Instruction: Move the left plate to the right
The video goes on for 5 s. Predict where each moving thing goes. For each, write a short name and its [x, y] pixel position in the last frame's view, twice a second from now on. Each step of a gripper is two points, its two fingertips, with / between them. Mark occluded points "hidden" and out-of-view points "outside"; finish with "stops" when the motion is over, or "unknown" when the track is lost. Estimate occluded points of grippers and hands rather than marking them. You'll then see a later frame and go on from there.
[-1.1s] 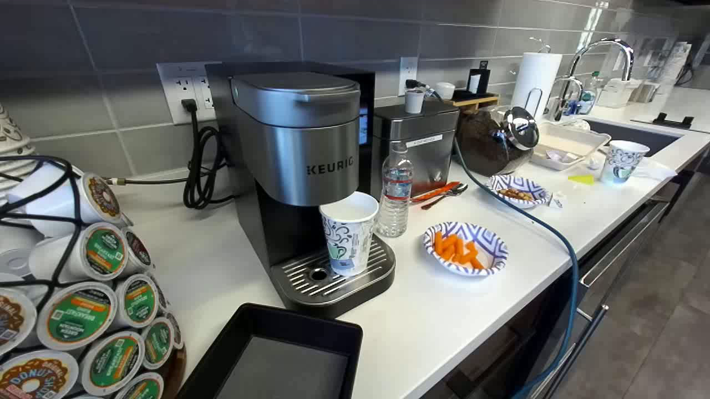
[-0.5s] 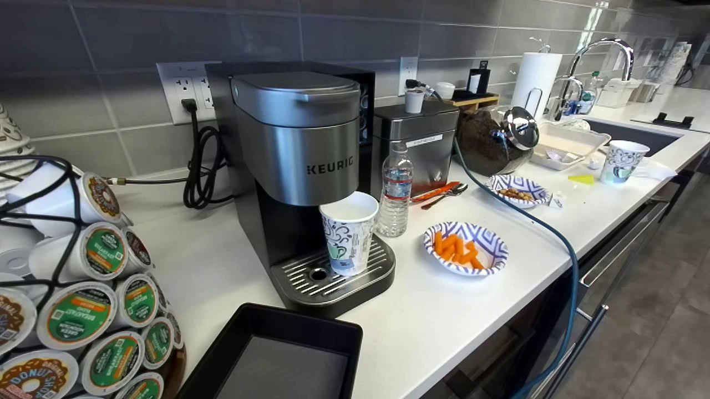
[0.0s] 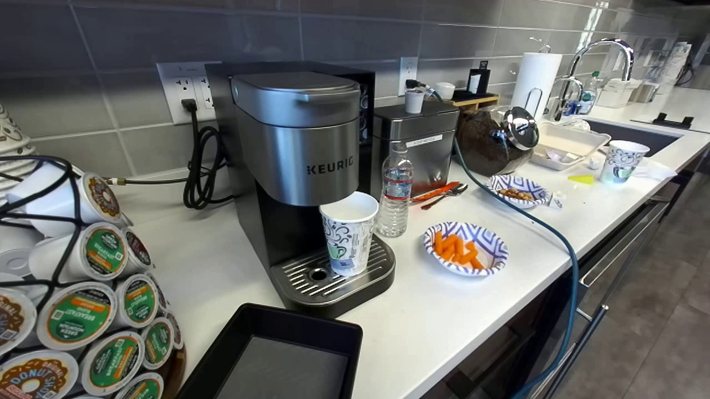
patterned paper bowl of carrots: [466, 248] [466, 248] [466, 248] [466, 248] [466, 248] [469, 246] [473, 244] [483, 228] [522, 186] [575, 158] [592, 151]
black robot gripper: outside [616, 182]/[623, 187] [578, 181]/[586, 185] [511, 211]/[525, 209] [484, 226]/[501, 226] [485, 227]/[498, 228] [487, 229]/[495, 230] [498, 217]/[502, 219] [541, 180]/[544, 183] [598, 155]/[601, 160] [617, 153]/[619, 157]

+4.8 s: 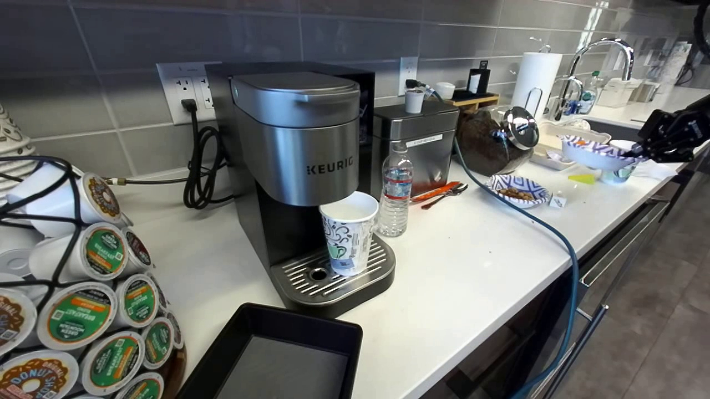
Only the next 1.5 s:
patterned paper bowl of carrots: [599, 153] [582, 148] [578, 162] [574, 179]
black robot gripper: [623, 153]/[626, 157] [607, 152]/[610, 155] [600, 166]/[607, 172] [595, 181]/[605, 189]

